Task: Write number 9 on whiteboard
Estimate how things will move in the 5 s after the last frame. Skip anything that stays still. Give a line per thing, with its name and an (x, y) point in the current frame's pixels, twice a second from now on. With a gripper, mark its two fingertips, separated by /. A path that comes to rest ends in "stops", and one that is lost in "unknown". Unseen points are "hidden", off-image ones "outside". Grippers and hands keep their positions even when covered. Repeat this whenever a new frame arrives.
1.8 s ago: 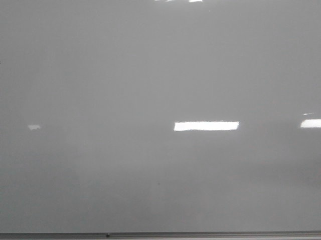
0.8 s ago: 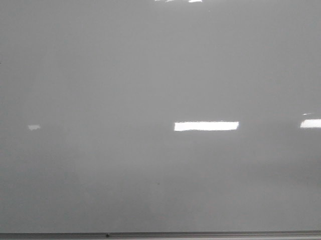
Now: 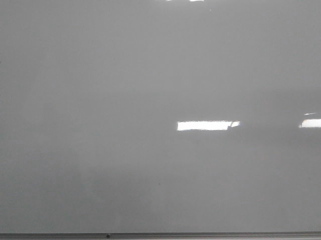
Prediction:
whiteboard marker with taped red piece: hidden hidden hidden hidden hidden hidden (36, 74) (52, 71) (72, 68) (75, 69) (106, 67)
robot's left gripper: outside outside outside outside outside/(2, 143) outside outside/(1, 147) (82, 175)/(77, 184) (96, 173)/(91, 184) (97, 172)/(92, 183) (113, 133)/(109, 174)
robot's right gripper: outside outside outside outside outside outside outside (314, 15)/outside (61, 13)/(115, 28) (66, 40)/(85, 44) (73, 43)/(89, 46)

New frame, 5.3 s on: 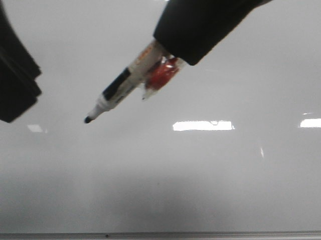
whiteboard marker with taped red piece: (147, 65) (154, 40) (137, 57) (145, 80) (145, 95) (96, 67) (46, 39) (36, 35) (28, 32) (20, 43) hidden
robot's left gripper: (68, 126)/(69, 160) outside outside outside outside outside (64, 119)/(53, 157) (66, 124)/(63, 139) (66, 127)/(63, 139) (22, 108)/(26, 111) outside
robot's right gripper: (143, 39)/(153, 41) (161, 23)/(172, 25) (144, 49)/(154, 50) (165, 61)/(174, 62) (157, 112)/(166, 112) (150, 13)/(155, 12) (50, 8)/(57, 2) outside outside outside outside

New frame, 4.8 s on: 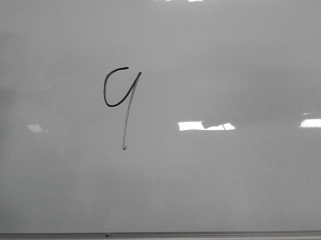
robot's left gripper: outside outside outside/(2, 143) outside/(6, 142) outside/(3, 100) outside outside outside outside outside outside

